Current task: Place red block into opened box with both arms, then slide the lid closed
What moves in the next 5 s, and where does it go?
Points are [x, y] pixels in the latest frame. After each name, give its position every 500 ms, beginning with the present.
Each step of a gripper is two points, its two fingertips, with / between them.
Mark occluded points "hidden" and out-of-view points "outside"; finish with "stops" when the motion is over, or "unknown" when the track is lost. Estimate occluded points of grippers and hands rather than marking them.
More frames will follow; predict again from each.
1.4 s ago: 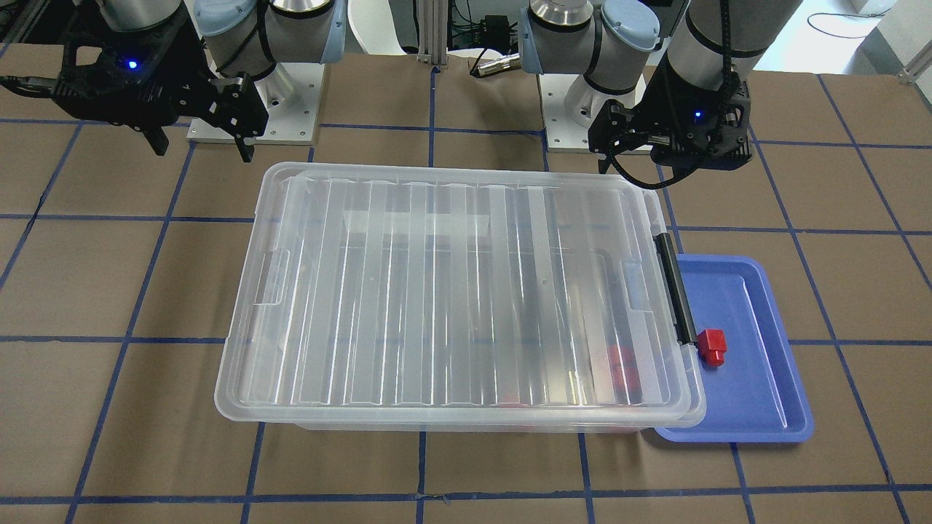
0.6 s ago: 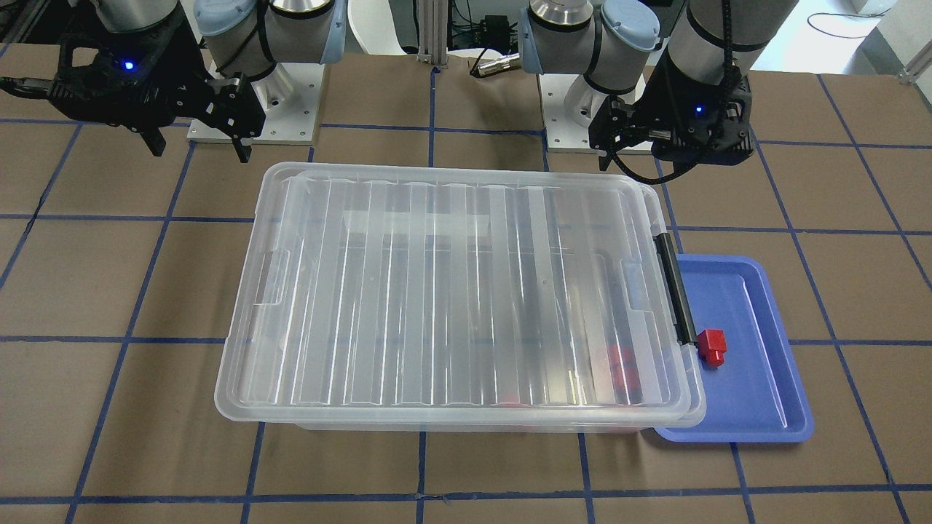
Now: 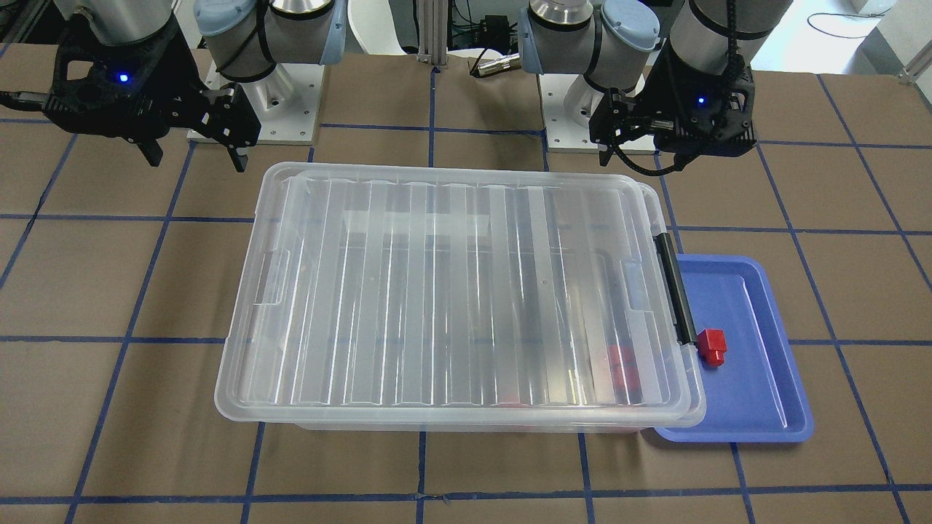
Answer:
red block: [712, 346] [712, 346] [712, 346] [712, 346] [712, 346] [712, 346] [712, 346] [731, 352] [744, 350] [732, 319] [695, 308]
clear plastic lid: [457, 293] [451, 292] [445, 292] [439, 291] [401, 290] [360, 288] [320, 287] [303, 285] [289, 284] [282, 283] [278, 282]
robot's left gripper: [672, 167]/[604, 163] [707, 192]/[640, 189] [785, 240]/[721, 240] [813, 297]/[754, 294] [779, 334]/[726, 332] [754, 343]/[705, 341] [738, 348]/[693, 345] [721, 351]/[704, 350] [761, 354]/[741, 353] [778, 316]/[754, 316] [665, 299]/[641, 300]
robot's right gripper: [240, 169]/[163, 163] [257, 242]/[189, 237] [268, 272]/[204, 268] [244, 277]/[181, 271] [200, 278]/[135, 274] [152, 276]/[86, 272] [122, 271]/[55, 268] [98, 267]/[30, 263] [86, 264]/[17, 259] [76, 258]/[7, 252] [50, 205]/outside

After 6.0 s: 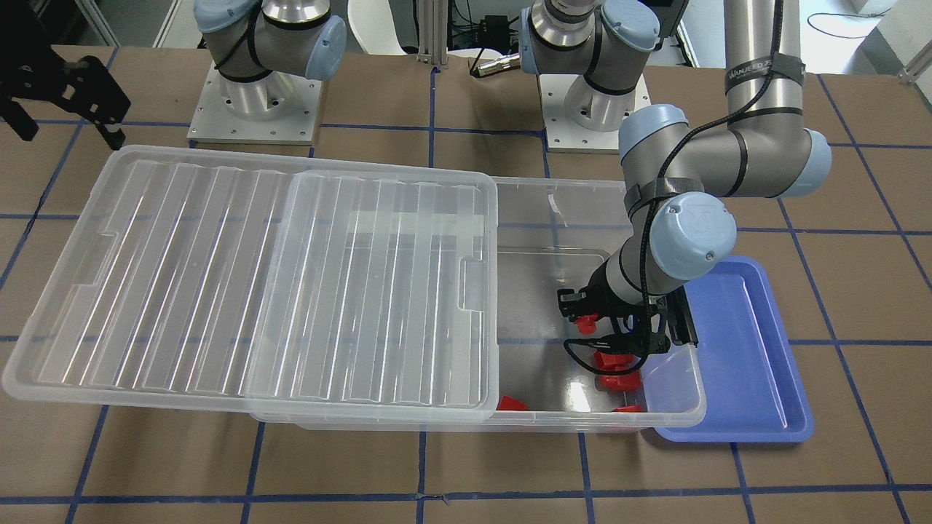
red block: [585, 316] [578, 328] [573, 332] stops
clear plastic lid: [278, 282] [278, 282] [278, 282] [278, 282] [278, 282] [278, 282] [278, 282] [278, 282] [278, 282] [297, 284] [316, 287]
robot's left gripper: [591, 315]/[571, 316] [582, 325]/[564, 326] [578, 334]/[560, 334] [587, 335]/[553, 336] [614, 333]/[561, 335] [652, 297]/[588, 298] [669, 235]/[599, 234] [670, 199]/[601, 198] [671, 186]/[604, 184] [665, 181]/[599, 177] [664, 177]/[598, 174]
robot's right gripper: [118, 145]/[38, 136] [227, 177]/[151, 167] [238, 182]/[163, 172] [238, 182]/[161, 172] [227, 182]/[150, 173] [144, 175]/[61, 167] [42, 165]/outside [6, 189]/outside [60, 221]/outside [77, 228]/[14, 226] [112, 238]/[50, 236]

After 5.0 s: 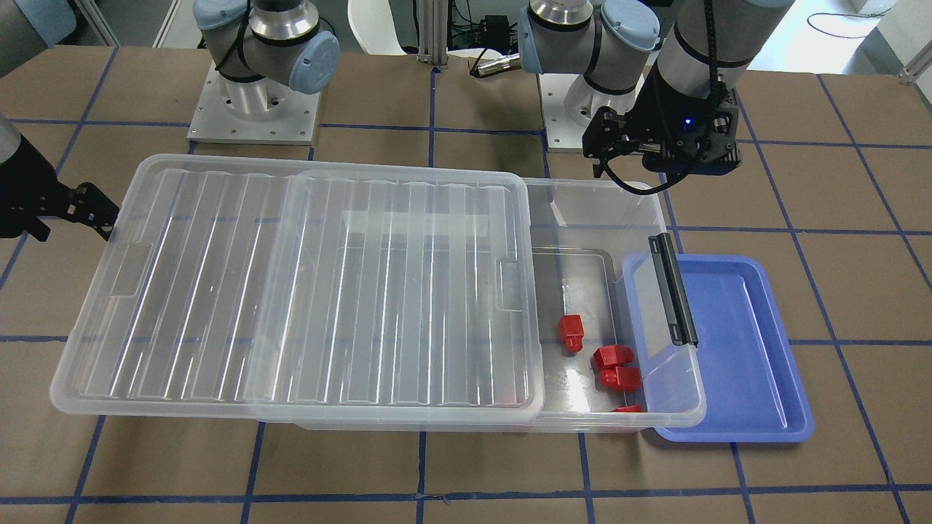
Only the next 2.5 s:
clear plastic lid: [316, 287] [371, 290] [422, 292] [448, 293] stops
robot's right gripper: [112, 238]/[50, 236] [168, 248]/[107, 243] [221, 252]/[159, 248] [239, 253]/[177, 250] [222, 244]/[154, 241] [219, 171]/[144, 166]

